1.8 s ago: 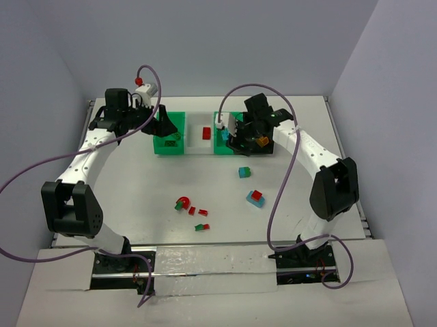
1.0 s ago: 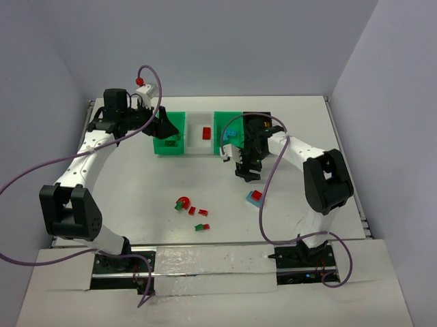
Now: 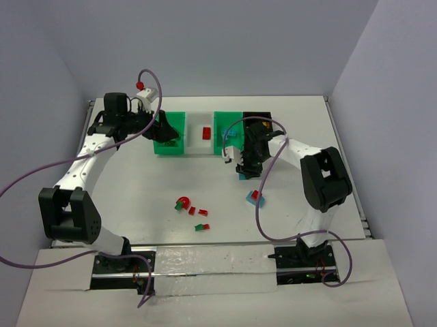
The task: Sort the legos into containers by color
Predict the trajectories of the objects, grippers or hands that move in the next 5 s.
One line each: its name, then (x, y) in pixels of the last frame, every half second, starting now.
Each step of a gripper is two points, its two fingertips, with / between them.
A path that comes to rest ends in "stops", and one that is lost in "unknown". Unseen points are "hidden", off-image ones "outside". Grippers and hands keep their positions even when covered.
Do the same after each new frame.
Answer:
blue square brick: (243, 175) (218, 165) (213, 169) (212, 171) (211, 155) (207, 133) hidden (229, 126) stops
small green brick: hidden hidden (216, 176) (216, 177) (225, 177) (242, 175) (244, 169) (235, 162) (224, 155) (217, 153) hidden
robot's left gripper: (165, 128)/(178, 134) (195, 157)/(199, 171) (210, 165)/(210, 180) (212, 168)/(212, 175) (205, 158)/(206, 163) (218, 122)/(222, 126) (217, 114)/(227, 121) (210, 135)/(216, 147) (211, 145)/(215, 160) (215, 149)/(219, 160) (216, 152)/(218, 157)
robot's right gripper: (247, 178)/(246, 170) (222, 169)/(223, 162) (216, 175)/(216, 169) (214, 177)/(214, 170) (221, 181)/(222, 175) (245, 174)/(248, 169) (245, 170)/(249, 165) (234, 161)/(237, 160) (221, 150)/(223, 152) (216, 151)/(218, 154) (215, 150)/(217, 155)

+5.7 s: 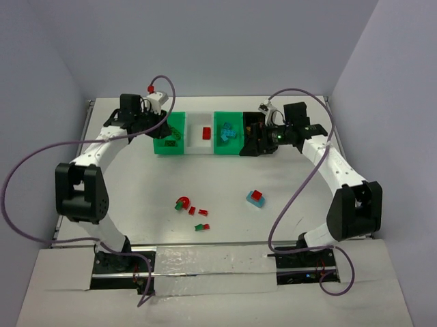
blue oval brick: (255, 200) (255, 200) (255, 200) (256, 199) (248, 193) (221, 178) (212, 174) (209, 174) (218, 141) (224, 128) (225, 136)
red square brick: (257, 196) (257, 196) (257, 196) hidden (245, 186) (226, 173) (218, 169) (241, 150) (252, 146) (257, 142) (257, 137)
robot's left gripper: (167, 131)/(171, 133) (162, 130)/(171, 133) (159, 126)/(174, 130) (159, 120)/(176, 126) (165, 129)/(180, 135) (202, 157)/(204, 169) (212, 164)/(211, 175) (210, 167)/(210, 171) (215, 121)/(219, 125) (217, 115)/(228, 122) (156, 87)/(175, 91)
robot's right gripper: (240, 153)/(253, 150) (250, 181)/(262, 168) (250, 198)/(259, 184) (255, 199)/(259, 190) (254, 198)/(257, 192) (222, 171)/(224, 167) (218, 172)/(219, 168) (235, 156)/(237, 151) (254, 153)/(258, 149) (257, 146)/(262, 142) (223, 130)/(229, 126)

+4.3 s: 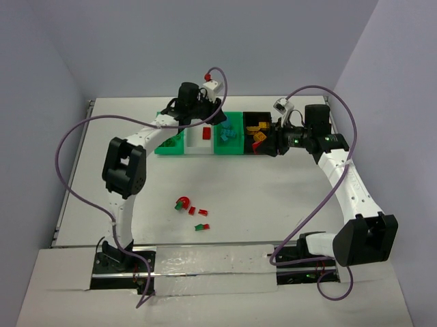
blue oval brick: (224, 121) (225, 136) (225, 136) (225, 136) (226, 136) (226, 136) (226, 136) (226, 136) (226, 136) hidden hidden
red square brick: (257, 146) (257, 137) hidden (199, 142) (200, 142) (200, 142) (200, 142) (200, 142) (200, 142) (200, 142) hidden
red arch brick: (184, 202) (184, 202) (184, 202) (184, 202) (184, 202) (184, 202) (184, 202) (187, 192) (191, 178) (194, 169) (196, 169)
robot's left gripper: (221, 115)/(226, 118) (208, 95)/(224, 102) (135, 114)/(154, 118) (145, 152)/(158, 165) (173, 188)/(178, 204) (174, 196)/(183, 206) (176, 203)/(183, 209) (178, 201)/(180, 203) (186, 175)/(188, 178) (187, 172)/(190, 174) (189, 172)/(191, 175)
robot's right gripper: (256, 149)/(260, 145) (255, 139)/(260, 135) (204, 131)/(210, 127) (195, 133)/(206, 125) (198, 136)/(214, 126) (226, 120)/(246, 112) (231, 124)/(251, 117) (231, 125)/(251, 118) (221, 149)/(234, 144) (199, 165)/(206, 163) (193, 162)/(198, 162)

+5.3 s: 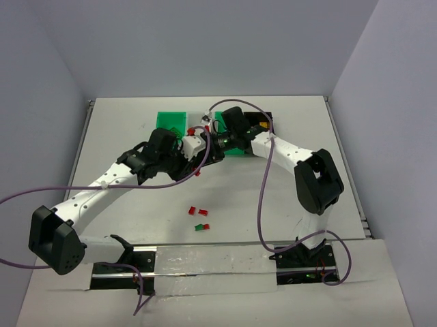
red arch brick: (196, 170) (197, 168) (202, 161) (208, 149) (201, 129) (196, 128) stops
robot's left gripper: (189, 172)/(191, 175) (189, 170)/(191, 173) (182, 157)/(185, 160) (168, 122)/(171, 124) (161, 117)/(175, 121) (152, 118)/(171, 126) (165, 170)/(172, 188) (189, 204)/(181, 221) (195, 208)/(183, 222) (196, 203)/(188, 217) (195, 205)/(189, 218)
robot's right gripper: (192, 167)/(197, 166) (193, 168)/(196, 168) (200, 165)/(203, 164) (207, 149)/(211, 147) (200, 126)/(204, 124) (193, 122)/(198, 121) (187, 126)/(204, 120) (228, 111)/(246, 105) (237, 131)/(254, 126) (238, 136)/(254, 131) (238, 136)/(254, 131)

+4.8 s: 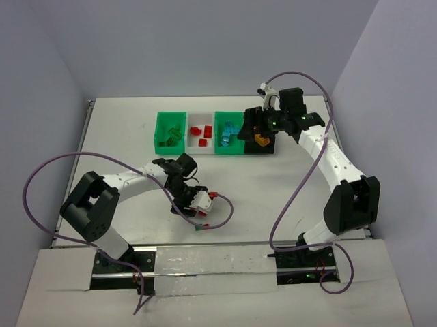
robot's left gripper: (196, 204)/(188, 218) (194, 206)/(189, 218) (195, 207)/(192, 215) (193, 196)/(191, 203) (190, 132)/(191, 139) (194, 124)/(198, 137) (200, 157)/(201, 170) (196, 202)/(196, 215) (202, 204)/(202, 217) (206, 205)/(206, 217) (206, 210)/(206, 217)
robot's right gripper: (238, 136)/(254, 131) (238, 136)/(254, 132) (238, 137)/(254, 132) (238, 137)/(254, 132) (238, 141)/(254, 136) (240, 143)/(256, 138) (243, 146)/(259, 141) (248, 143)/(266, 139) stops

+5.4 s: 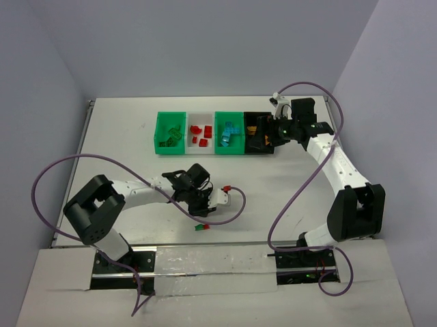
robot's left gripper: (207, 212)/(206, 216) (210, 174)/(210, 177) (195, 120)/(197, 122) (192, 129)/(198, 137) (198, 202)/(199, 214) (192, 221)/(193, 234) (198, 219)/(199, 232) (202, 221)/(203, 233) (202, 222)/(203, 232) (202, 225)/(202, 230) (203, 215)/(204, 219)

